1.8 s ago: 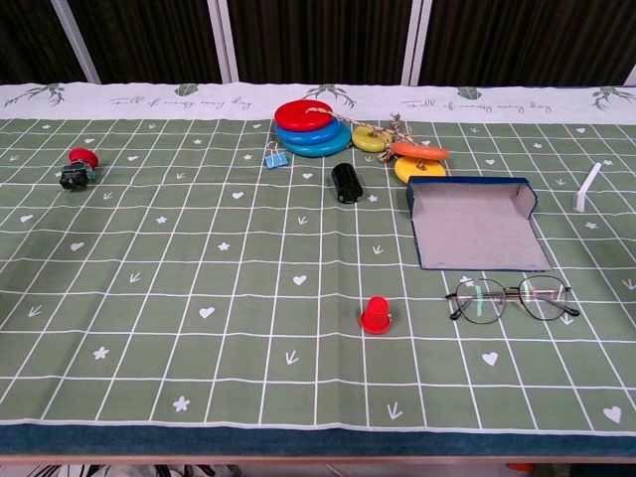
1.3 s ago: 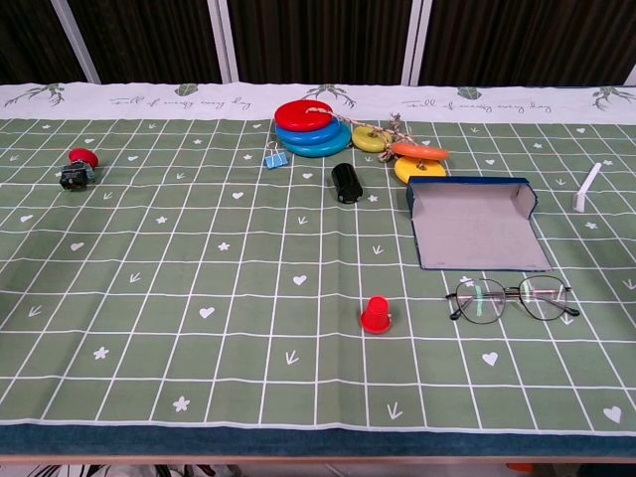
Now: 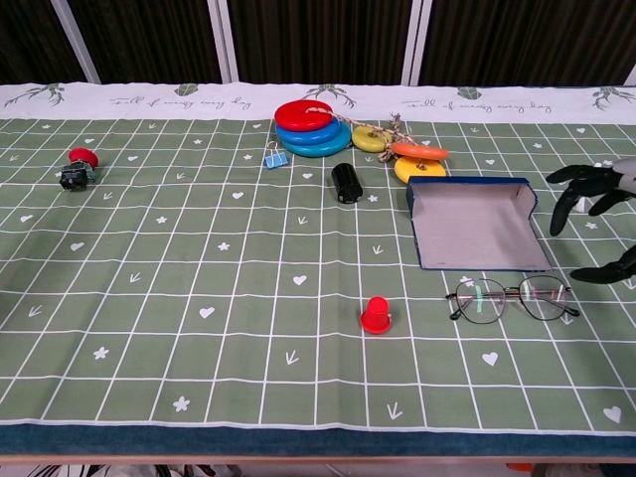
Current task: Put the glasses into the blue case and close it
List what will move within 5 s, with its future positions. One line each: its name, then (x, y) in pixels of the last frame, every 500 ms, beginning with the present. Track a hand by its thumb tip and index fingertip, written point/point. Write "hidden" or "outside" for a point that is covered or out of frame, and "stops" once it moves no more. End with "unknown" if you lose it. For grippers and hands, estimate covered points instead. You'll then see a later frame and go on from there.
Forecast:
thin-framed glasses: (513, 299) (513, 299) (513, 299) (513, 298) (512, 296) (510, 294) (507, 282) (499, 238) (484, 209) (472, 202) (470, 196)
robot hand: (572, 274)/(555, 234) (539, 290)/(529, 258) (518, 296)/(513, 274) (510, 293)/(509, 280) (507, 288)/(511, 280) (506, 287)/(512, 281) (504, 274)/(509, 269) (498, 230)/(501, 224) (481, 202)/(484, 197) (469, 194)/(473, 190) (468, 188)/(471, 184)

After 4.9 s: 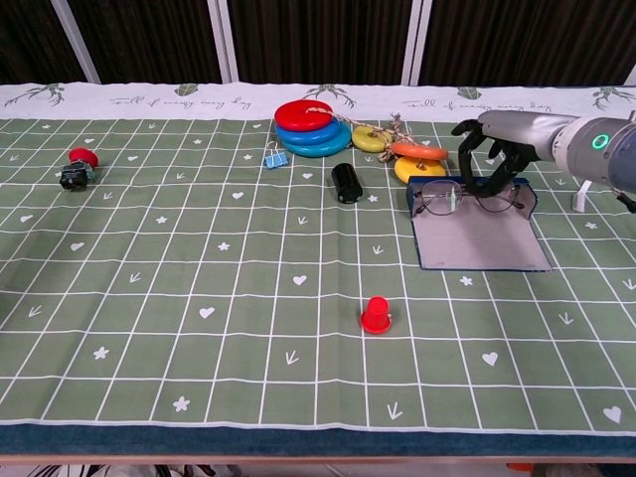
robot hand: (467, 189)/(470, 185) (473, 186)/(475, 182) (473, 189)/(475, 188) (473, 188)/(448, 153) (486, 198)/(458, 155) (497, 230)/(468, 185) (497, 238)/(470, 200) (498, 239)/(472, 199) (498, 235)/(474, 197) (502, 232)/(477, 194) (509, 236)/(487, 185)

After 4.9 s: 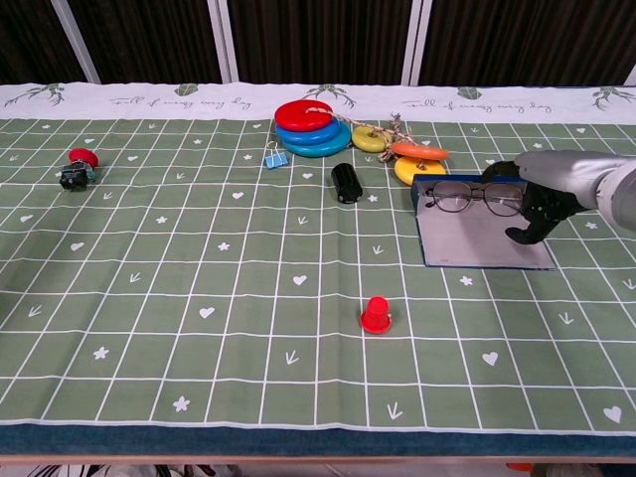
thin-framed glasses: (478, 198) (478, 198) (478, 198) (478, 198) (478, 198) (478, 198) (478, 198) (477, 196) (465, 187) (454, 179) (449, 176)
blue glasses case: (481, 221) (481, 221) (481, 221) (481, 221) (481, 221) (481, 221) (481, 221) (480, 217) (468, 201) (455, 188) (452, 184)
orange disc: (419, 151) (419, 151) (419, 151) (419, 151) (419, 151) (419, 151) (419, 151) (420, 149) (421, 145) (421, 140) (421, 138)
yellow disc: (419, 170) (419, 170) (419, 170) (419, 170) (419, 170) (419, 170) (419, 170) (419, 169) (417, 163) (414, 157) (412, 155)
robot hand: (507, 232)/(483, 181) (518, 252)/(502, 203) (516, 271)/(494, 206) (504, 276)/(488, 217) (501, 273)/(488, 221) (502, 271)/(490, 224) (503, 270)/(489, 224) (501, 264)/(482, 230) (497, 236)/(479, 215) (480, 214)/(462, 193) (469, 191)/(456, 172)

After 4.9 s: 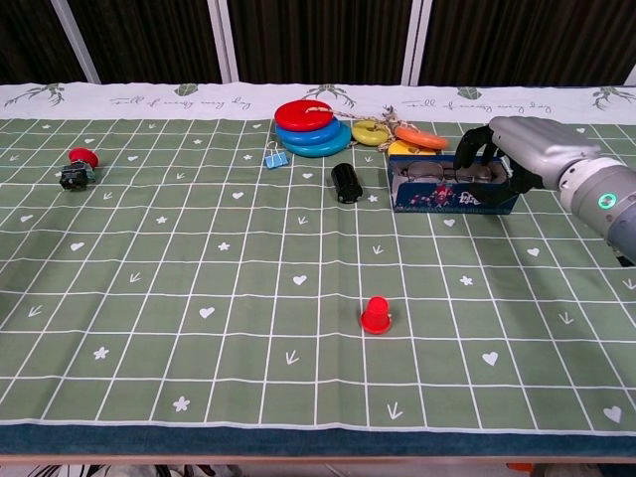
thin-framed glasses: (449, 176) (449, 176) (449, 177) (447, 193) hidden hidden hidden hidden hidden hidden hidden
blue glasses case: (452, 184) (452, 184) (452, 184) (450, 199) (446, 226) (429, 223) (422, 212) (422, 207) stops
robot hand: (470, 190)/(456, 168) (464, 196)/(457, 189) (462, 200)/(460, 192) (464, 210)/(463, 203) (458, 219)/(454, 207) (438, 208)/(433, 196) (429, 192)/(426, 179) (426, 189)/(424, 176) (421, 188)/(418, 176) (430, 200)/(423, 170) (483, 184)/(496, 128)

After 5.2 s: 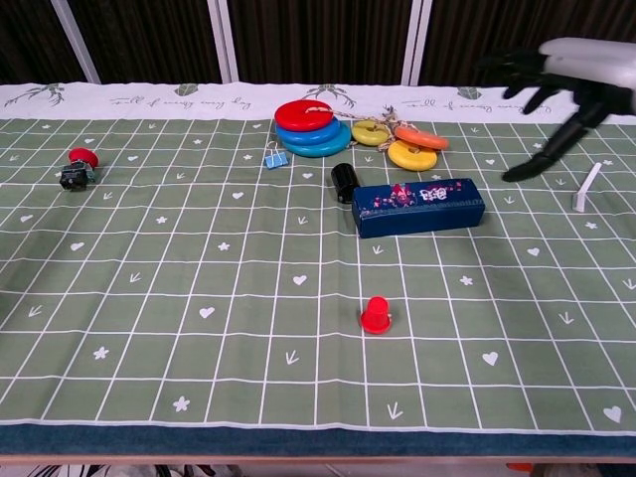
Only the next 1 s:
robot's right hand: (490, 122) outside outside

